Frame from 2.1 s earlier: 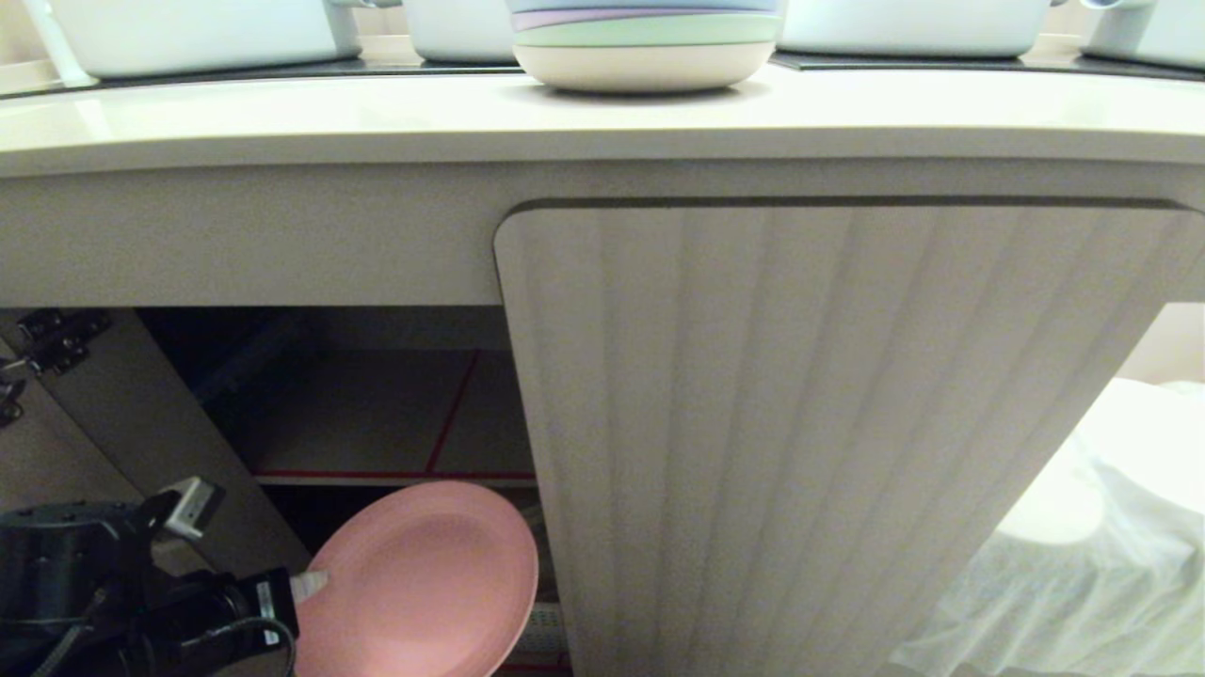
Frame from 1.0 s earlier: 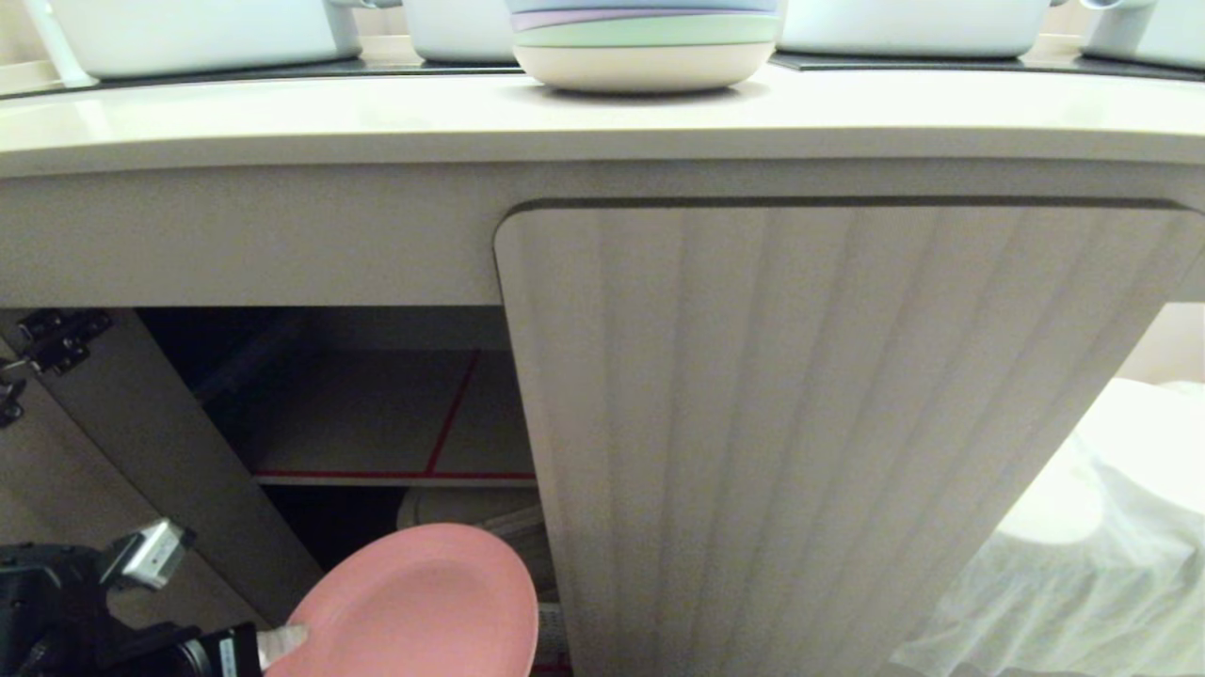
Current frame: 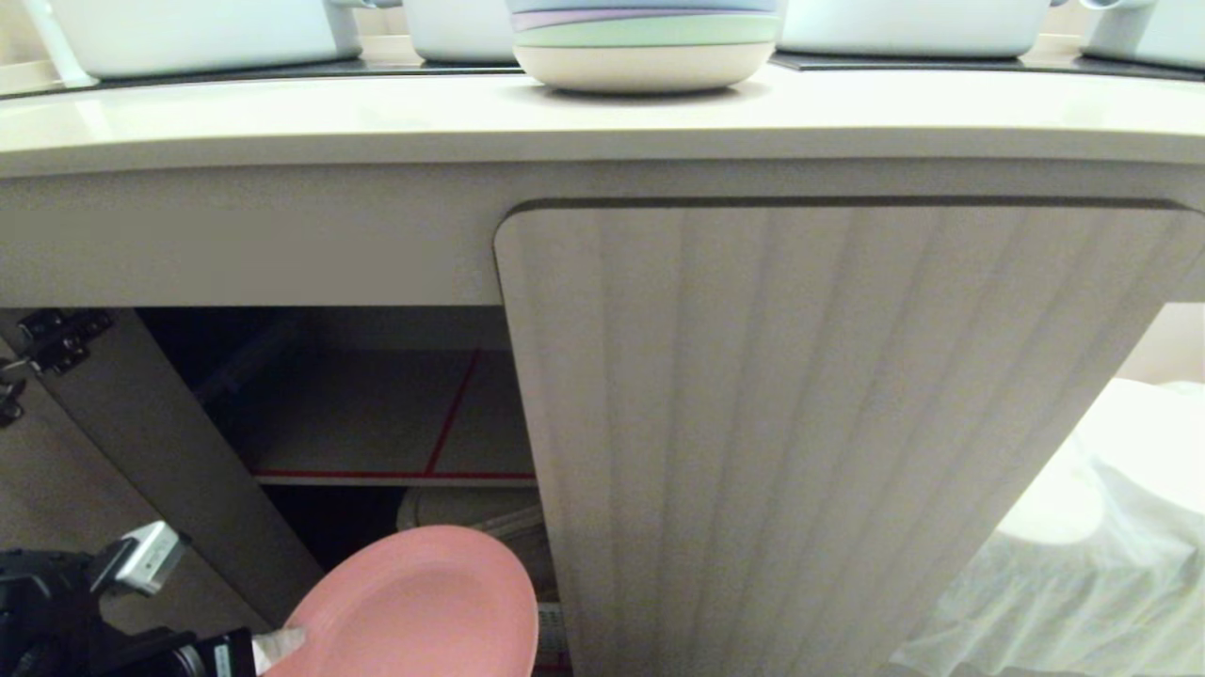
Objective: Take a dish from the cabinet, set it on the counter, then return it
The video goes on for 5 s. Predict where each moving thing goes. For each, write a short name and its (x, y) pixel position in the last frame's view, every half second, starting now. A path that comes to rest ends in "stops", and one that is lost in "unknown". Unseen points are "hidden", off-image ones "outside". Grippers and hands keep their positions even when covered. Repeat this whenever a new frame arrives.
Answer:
pink plate: (403, 645) (406, 652) (407, 653) (407, 653) (407, 653) (407, 654) (408, 654) (414, 664) (420, 672) stops
robot's left gripper: (272, 648) (275, 655) (274, 655) (274, 656) (274, 657) (275, 656) (275, 657) (279, 665) outside stops

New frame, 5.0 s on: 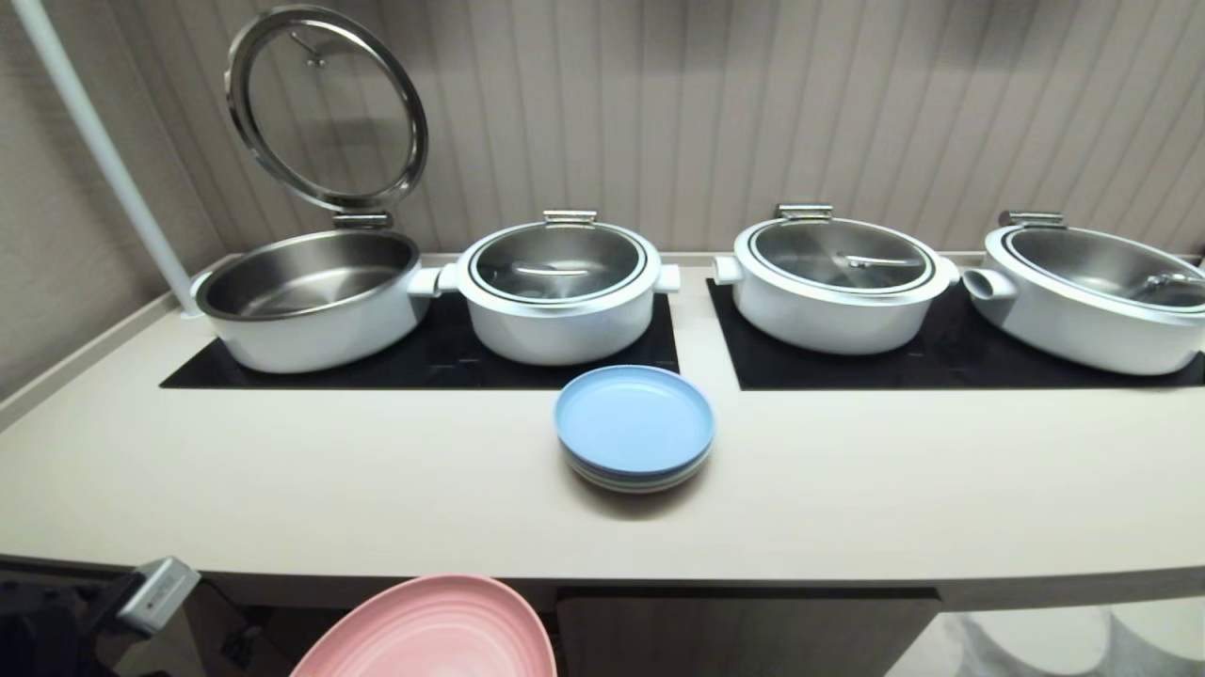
pink plate: (420, 675) (418, 673) (419, 650) (403, 609) (390, 565) (400, 529) (426, 508) (440, 494) (444, 485) stops
robot's left gripper: outside outside (277, 669) (277, 605) (265, 569) (292, 532) (333, 504) (351, 496) (355, 484) stops

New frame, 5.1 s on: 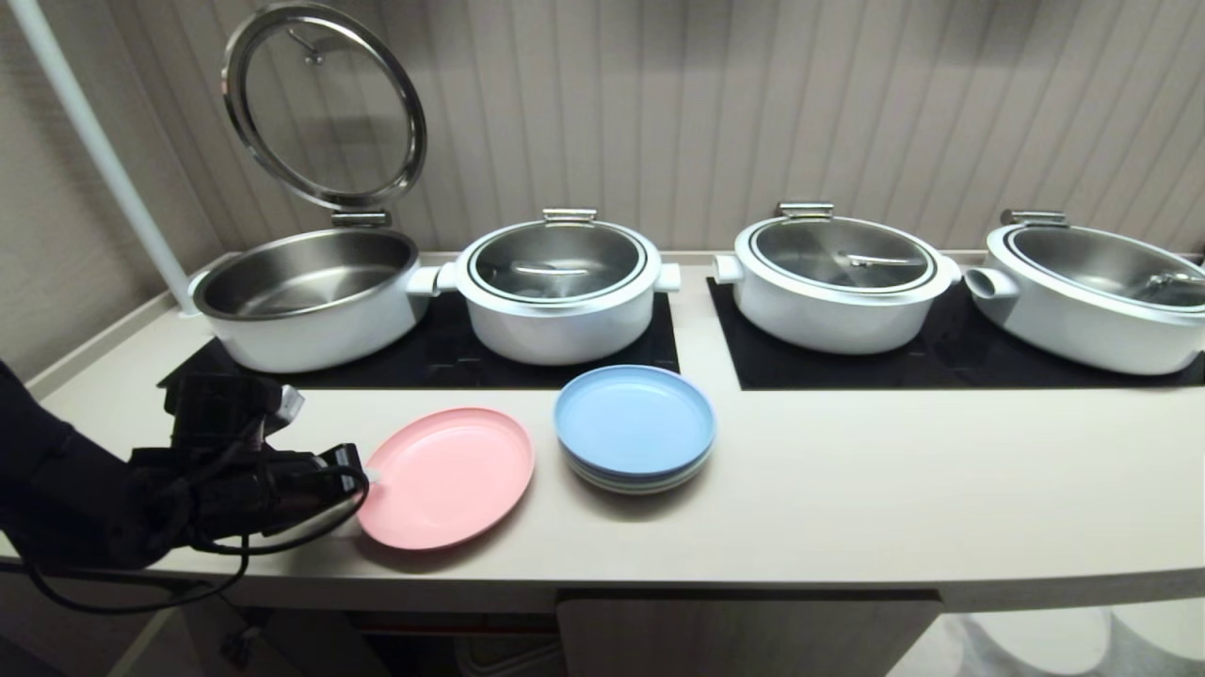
robot's left gripper: (357, 484) (355, 481) (346, 467) (332, 442) (322, 437) (283, 441) (199, 538) (118, 675) outside outside outside

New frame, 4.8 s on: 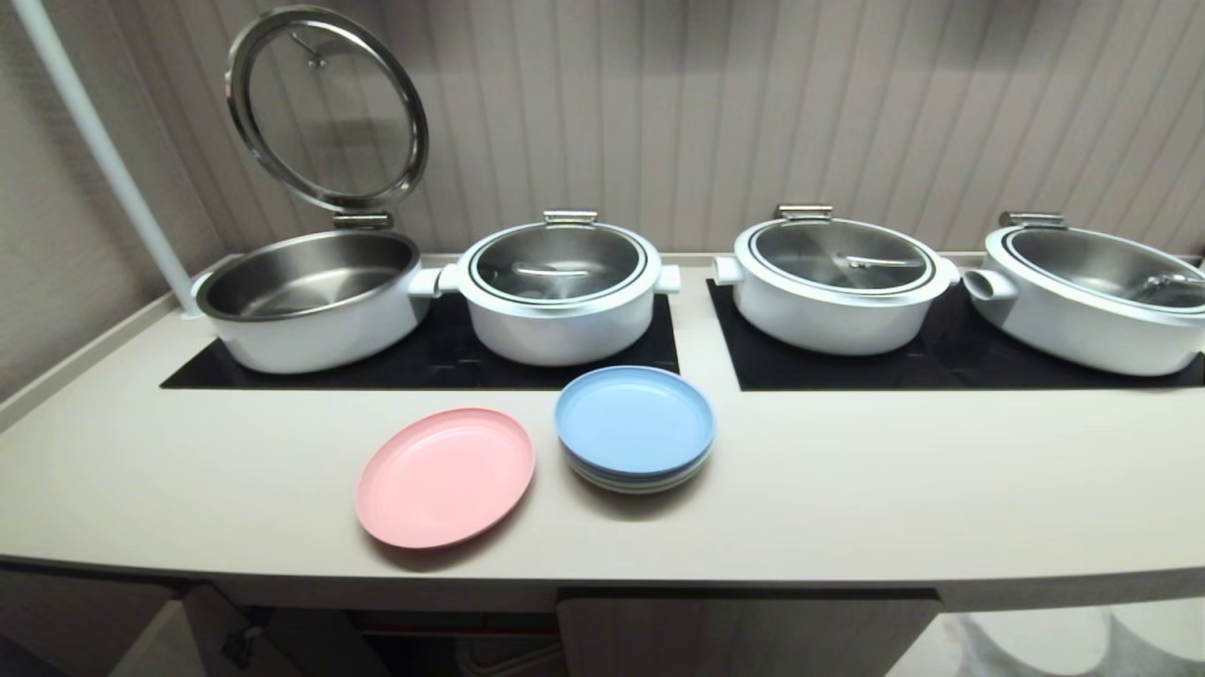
robot's left gripper: outside outside outside outside outside (26, 627) (157, 420) (281, 393) (342, 436) (363, 443) (369, 449)

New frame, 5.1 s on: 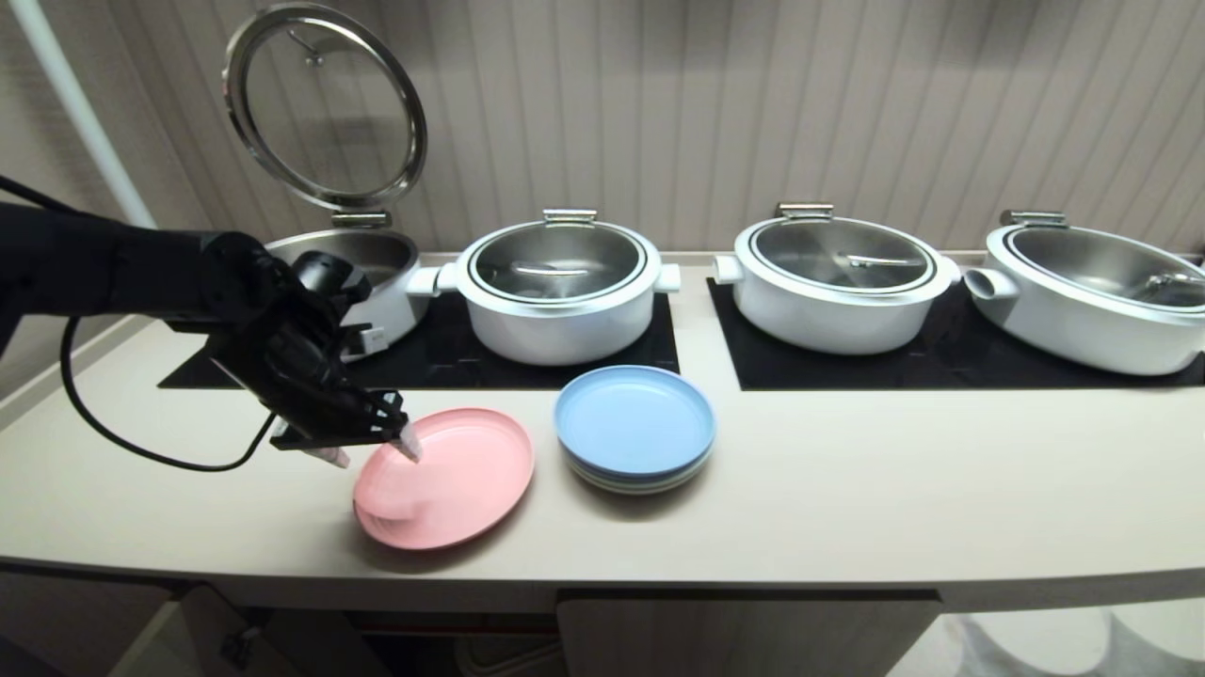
pink plate: (444, 480) (444, 480) (444, 480) (444, 480) (444, 480) (446, 478) (455, 469) (463, 461) (458, 480) (451, 511) (445, 532)
robot's left gripper: (369, 451) (370, 448) (375, 453) (374, 461) (383, 457) (381, 460) (381, 459) (379, 454) (366, 475) (350, 504) (335, 522)

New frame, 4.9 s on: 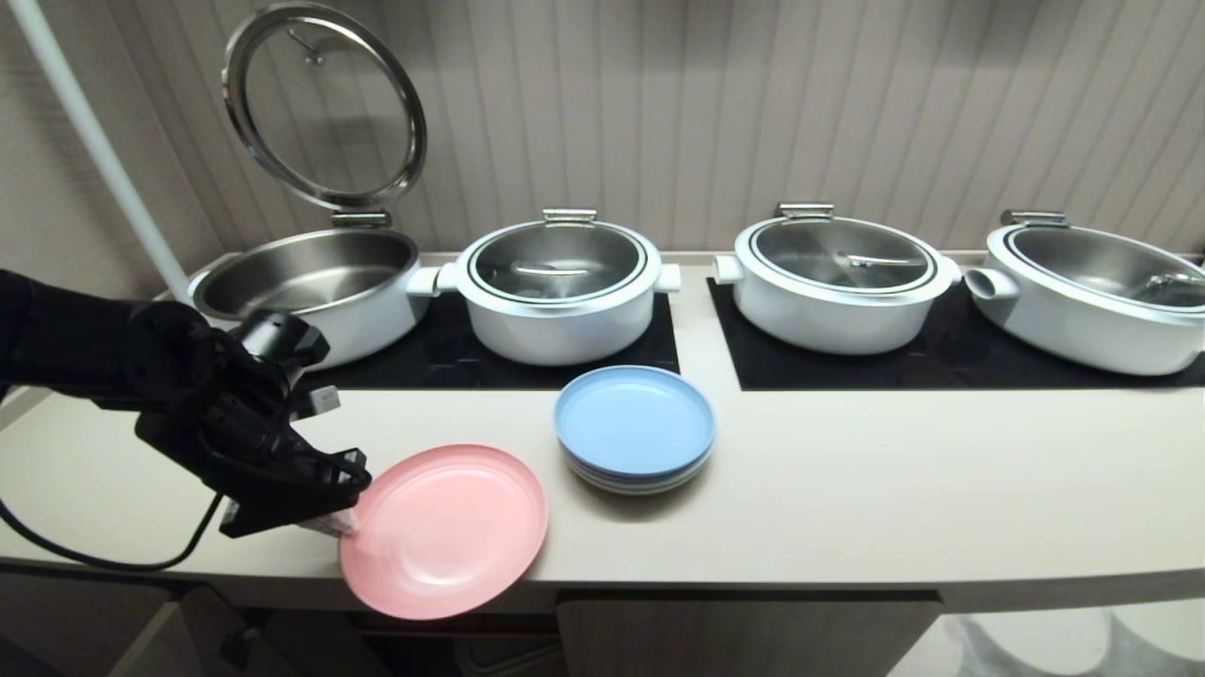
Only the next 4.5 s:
pink plate: (444, 532) (450, 530) (441, 539) (431, 548) (421, 566) (411, 609) (401, 652) (397, 675) stops
robot's left gripper: (335, 522) (339, 520) (340, 522) (314, 548) (287, 577) (241, 675) outside outside outside outside

